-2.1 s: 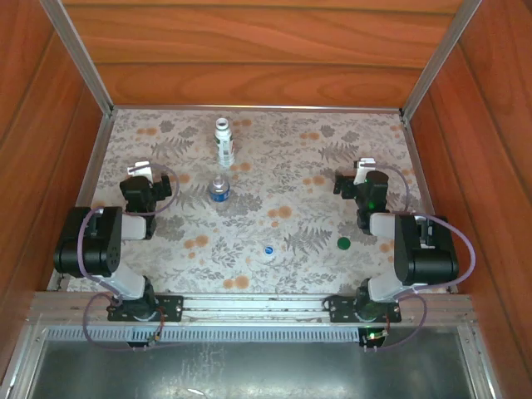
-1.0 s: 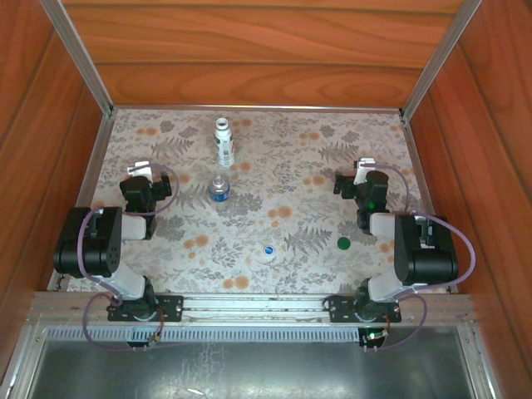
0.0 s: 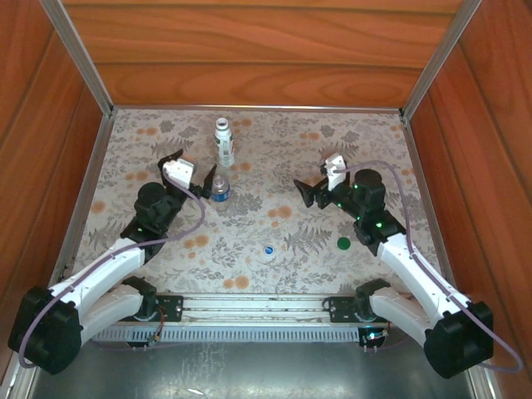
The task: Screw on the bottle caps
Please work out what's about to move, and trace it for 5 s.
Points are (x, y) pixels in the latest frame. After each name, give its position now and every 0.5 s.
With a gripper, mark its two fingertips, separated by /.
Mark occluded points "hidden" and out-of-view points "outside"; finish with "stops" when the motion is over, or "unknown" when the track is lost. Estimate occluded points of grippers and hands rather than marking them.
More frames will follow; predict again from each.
clear bottle with blue label: (219, 190) (219, 190) (219, 190) (221, 190) (222, 190) (229, 196) (242, 204) (248, 208) stops
robot's left gripper: (183, 150)/(215, 165) (206, 164)/(233, 183) (210, 175)/(235, 191) (212, 181)/(234, 194) (216, 181)/(232, 190) (222, 183)/(236, 194) (248, 195)/(255, 211) (251, 200)/(257, 217) (251, 199)/(259, 222) (250, 197)/(259, 219) (253, 201)/(259, 219)
robot's right gripper: (295, 181)/(320, 163) (265, 211)/(280, 184) (260, 215)/(273, 188) (257, 216)/(269, 188) (257, 217)/(269, 189) (257, 213)/(272, 188) (272, 216)/(291, 196) (276, 221)/(296, 204) stops

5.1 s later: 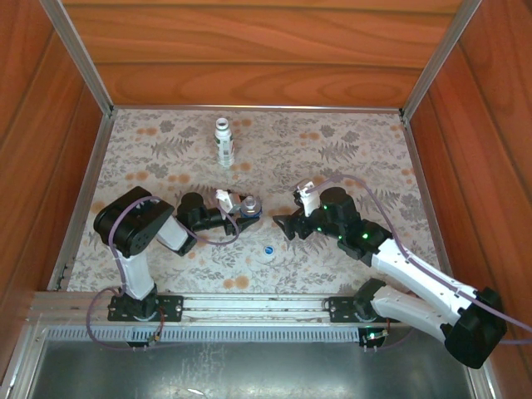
robot's right gripper: (274, 219)/(294, 203) (268, 235)/(288, 218) (261, 251)/(279, 235) (263, 256)/(275, 246) (261, 253)/(271, 245) (263, 253)/(272, 246) (265, 253)/(272, 248) (266, 249)/(273, 244) (261, 229)/(270, 223) (253, 198)/(262, 192) (252, 201)/(260, 195)

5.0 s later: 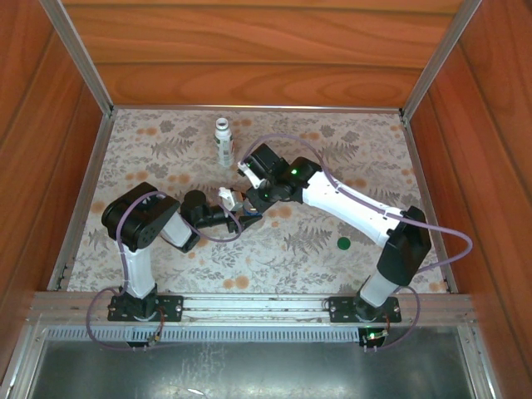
robot's right gripper: (252, 201)/(260, 195) (250, 202)/(258, 196) (249, 200)/(257, 195) (251, 199)/(260, 195) (254, 201)/(263, 196) (253, 202)/(262, 197) (253, 203)/(262, 198) (253, 203)/(262, 197) (253, 202)/(263, 194) (253, 207)/(268, 196) (257, 205)/(273, 198)

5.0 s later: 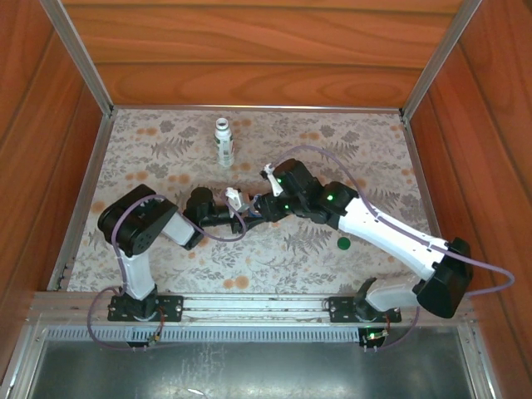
robot's right gripper: (256, 206)/(272, 198) (258, 195)/(273, 192) (261, 197)/(271, 196) (262, 198)/(265, 198) (262, 206)/(269, 206) (262, 196)/(267, 196) (262, 200)/(264, 200) (264, 206)/(268, 206) (261, 196)/(264, 196) (266, 214)/(268, 214) (262, 190)/(266, 190)

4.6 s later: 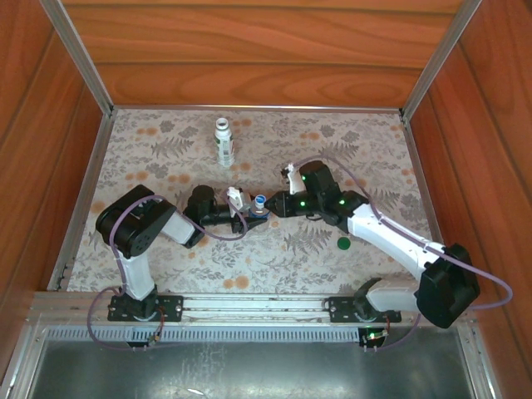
robot's right gripper: (265, 205)/(270, 205) (263, 193)/(265, 193) (268, 205)/(271, 205) (261, 196)/(264, 196) (266, 211)/(277, 208) (262, 205)/(273, 185) (254, 209)/(259, 192) (253, 208)/(256, 200) (253, 208)/(256, 199) (258, 207)/(261, 198) (258, 207)/(260, 199)

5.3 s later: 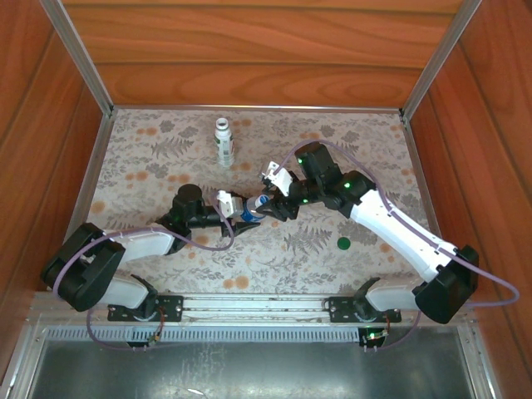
clear bottle with blue label: (253, 210) (253, 215) (253, 216) (252, 213) (251, 204) (251, 200) (252, 204) stops
robot's left gripper: (257, 204)/(260, 224) (256, 209)/(258, 228) (256, 210)/(257, 230) (256, 210)/(257, 230) (250, 193)/(255, 211) (252, 188)/(257, 206) (254, 195)/(258, 214) (256, 200)/(259, 219) (256, 202)/(259, 221) (256, 202)/(258, 221) (253, 190)/(258, 208)
robot's right gripper: (258, 211)/(263, 194) (264, 221)/(264, 198) (264, 217)/(262, 202) (264, 217)/(263, 207) (260, 202)/(264, 194) (257, 192)/(269, 190) (265, 207)/(271, 188) (266, 217)/(264, 198) (265, 213)/(264, 199) (264, 211)/(263, 201) (261, 199)/(266, 192)

